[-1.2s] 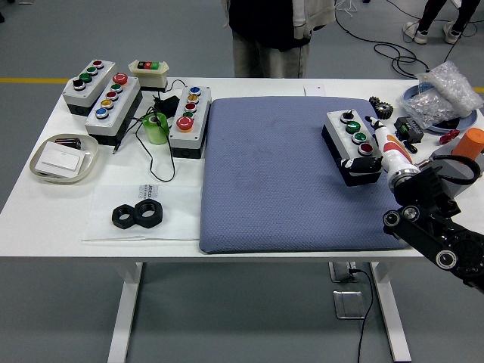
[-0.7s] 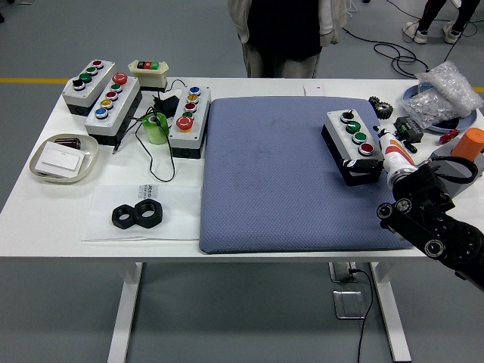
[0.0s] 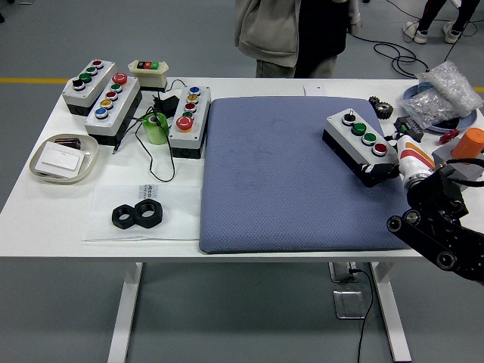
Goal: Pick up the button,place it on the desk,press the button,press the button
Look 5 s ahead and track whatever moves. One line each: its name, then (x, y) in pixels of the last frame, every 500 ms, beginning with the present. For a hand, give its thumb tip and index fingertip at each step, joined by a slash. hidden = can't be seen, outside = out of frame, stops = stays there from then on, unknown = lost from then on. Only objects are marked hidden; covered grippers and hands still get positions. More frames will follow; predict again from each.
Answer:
grey four-button control box: (361, 147) (308, 162) (285, 190) (289, 199) stops
five-fingered robot hand: (363, 169)/(386, 138) (319, 176)/(330, 141) (307, 202)/(305, 166) (316, 209)/(307, 164) (325, 187)/(315, 126) (335, 171)/(325, 123) (333, 180)/(318, 169) (331, 190)/(317, 179) (327, 188)/(313, 175) (316, 186)/(300, 175) (312, 193)/(298, 181)

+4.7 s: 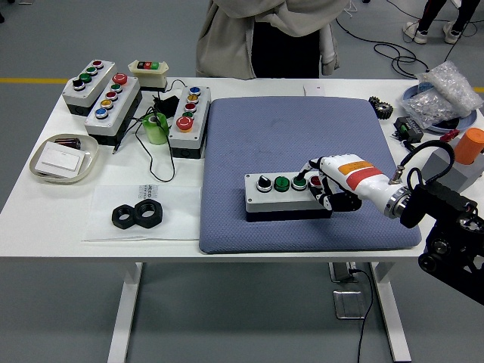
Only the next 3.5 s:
grey four-button control box: (290, 196) (290, 198) (290, 196) (290, 196) (345, 156) (361, 154) stops
five-fingered robot hand: (312, 189)/(297, 179) (313, 195)/(299, 182) (340, 145)/(331, 132) (416, 78)/(426, 62) (442, 89)/(448, 74) (453, 95)/(456, 80) (439, 92)/(449, 86) (427, 91)/(443, 90)
human hand: outside outside outside (289, 176)/(302, 211) (351, 129)/(336, 161) (372, 130)/(347, 157) outside outside

